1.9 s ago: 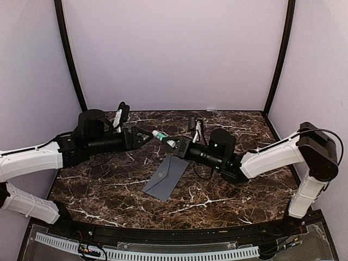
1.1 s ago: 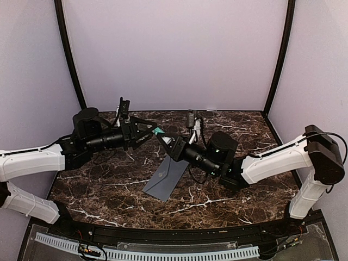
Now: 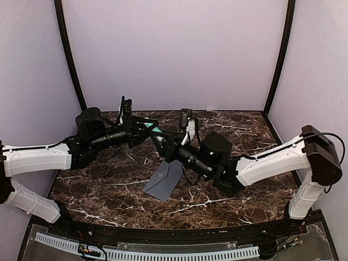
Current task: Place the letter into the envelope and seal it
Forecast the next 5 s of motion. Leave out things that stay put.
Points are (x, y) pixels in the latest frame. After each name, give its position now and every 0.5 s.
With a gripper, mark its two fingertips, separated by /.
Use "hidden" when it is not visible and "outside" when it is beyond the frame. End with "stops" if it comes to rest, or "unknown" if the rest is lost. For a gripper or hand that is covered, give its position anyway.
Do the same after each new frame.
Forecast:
green and white glue stick: (156, 131) (135, 119) (123, 125) (121, 132) (125, 138) (131, 147) (143, 164) (150, 175) stops
robot's left gripper: (157, 127)/(158, 123) (137, 116)/(139, 113) (122, 124)/(125, 123) (119, 128)/(123, 128) (122, 131)/(126, 131) (137, 148)/(140, 149) (149, 164)/(152, 166) (150, 168)/(154, 171) (150, 172)/(154, 175) stops
robot's right gripper: (150, 134)/(157, 132) (161, 144)/(172, 142) (165, 168)/(166, 168) (164, 170)/(164, 170) (166, 171)/(166, 171) (166, 173)/(167, 173) (166, 174)/(166, 174) (166, 174)/(166, 174) (166, 175)/(166, 175) (162, 173)/(162, 173) (163, 174)/(163, 174)

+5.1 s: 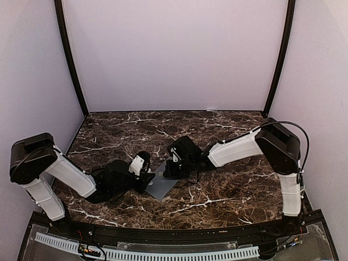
robot's right gripper: (165, 174)/(165, 174) (166, 172)/(166, 172) (166, 171)/(166, 171) (160, 177)/(160, 177) (163, 172)/(164, 172) (164, 170)/(164, 170) (158, 176)/(159, 176) (163, 170)/(163, 170) (167, 164)/(167, 164) (167, 164)/(167, 164) (167, 171)/(167, 171)

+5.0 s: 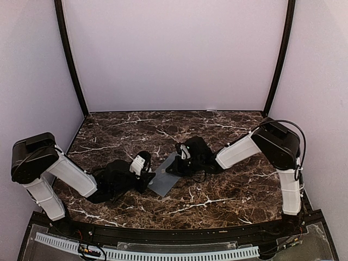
green and white glue stick: (149, 176) (149, 176) (149, 176) (150, 169) (150, 146) (149, 136) (152, 139) (154, 139) (155, 137) stops
robot's left gripper: (150, 171)/(154, 174) (150, 171)/(154, 174) (151, 171)/(155, 174) (151, 168)/(155, 171) (150, 132)/(154, 135) (150, 131)/(153, 132) (156, 136)/(158, 137) (158, 139)/(160, 140) (158, 135)/(161, 137) (158, 134)/(159, 134) (158, 132)/(159, 132)
robot's right gripper: (167, 171)/(167, 171) (168, 172)/(168, 172) (171, 173)/(171, 173) (172, 172)/(172, 173) (173, 140)/(181, 141) (163, 158)/(170, 152) (153, 156)/(159, 150) (150, 151)/(152, 149) (152, 146)/(154, 145) (152, 142)/(154, 140) (151, 143)/(153, 141)

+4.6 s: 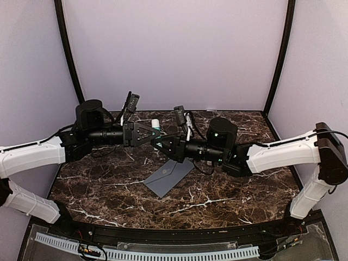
green and white glue stick: (157, 134) (156, 135) (154, 134) (150, 128) (148, 126) (149, 128) (148, 126) (146, 128) (141, 120) (143, 123) (144, 123)
robot's left gripper: (158, 133)/(159, 133) (158, 132)/(160, 132) (159, 132)/(159, 132) (153, 120)/(153, 121) (153, 122)/(152, 122) (151, 121)/(152, 122) (150, 122)/(153, 123) (147, 124)/(151, 125) (145, 115)/(147, 116) (148, 116)/(147, 117) (149, 117)/(148, 119)
robot's right gripper: (152, 142)/(154, 141) (150, 143)/(152, 141) (148, 145)/(153, 141) (150, 151)/(153, 146) (144, 146)/(145, 144) (145, 143)/(146, 141) (144, 140)/(147, 139) (143, 139)/(154, 135) (159, 136)/(164, 130) (149, 141)/(148, 137) (144, 140)/(143, 137)

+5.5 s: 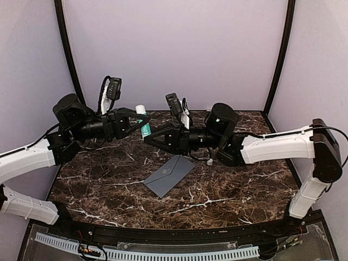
green and white glue stick: (144, 123) (147, 125) (143, 125) (145, 128) (145, 123) (144, 123) (144, 123) (143, 123) (143, 123) (141, 123) (133, 121)
robot's left gripper: (149, 117)/(148, 119) (151, 120)/(152, 122) (145, 121)/(149, 122) (146, 122)/(150, 123) (147, 118)/(150, 119) (149, 116)/(149, 117) (149, 117)/(148, 119) (149, 117)/(148, 119) (149, 116)/(148, 118) (143, 117)/(146, 118) (134, 116)/(138, 117)
robot's right gripper: (144, 140)/(144, 138) (146, 139)/(147, 138) (140, 138)/(144, 136) (140, 138)/(154, 132) (166, 124)/(176, 119) (152, 139)/(153, 132) (143, 142)/(143, 138) (143, 140)/(142, 138) (142, 138)/(142, 136) (137, 136)/(140, 134) (130, 133)/(135, 132)

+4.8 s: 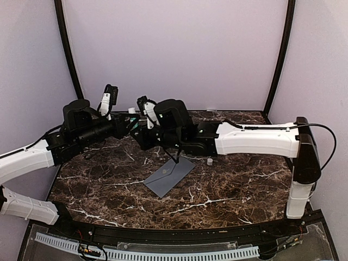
robot's left gripper: (135, 116)/(139, 117) (134, 120)/(138, 120) (136, 114)/(138, 115) (138, 110)/(137, 112) (140, 112)/(138, 115) (140, 112)/(137, 115) (140, 112)/(138, 114) (137, 111)/(138, 112) (132, 112)/(136, 113) (139, 114)/(142, 114) (145, 114)/(144, 115)
robot's right gripper: (131, 133)/(136, 132) (132, 135)/(145, 129) (155, 122)/(164, 114) (140, 140)/(142, 134) (135, 135)/(135, 130) (134, 135)/(133, 132) (134, 134)/(134, 132) (128, 129)/(131, 127) (127, 127)/(132, 126) (133, 134)/(145, 127) (150, 126)/(153, 119)

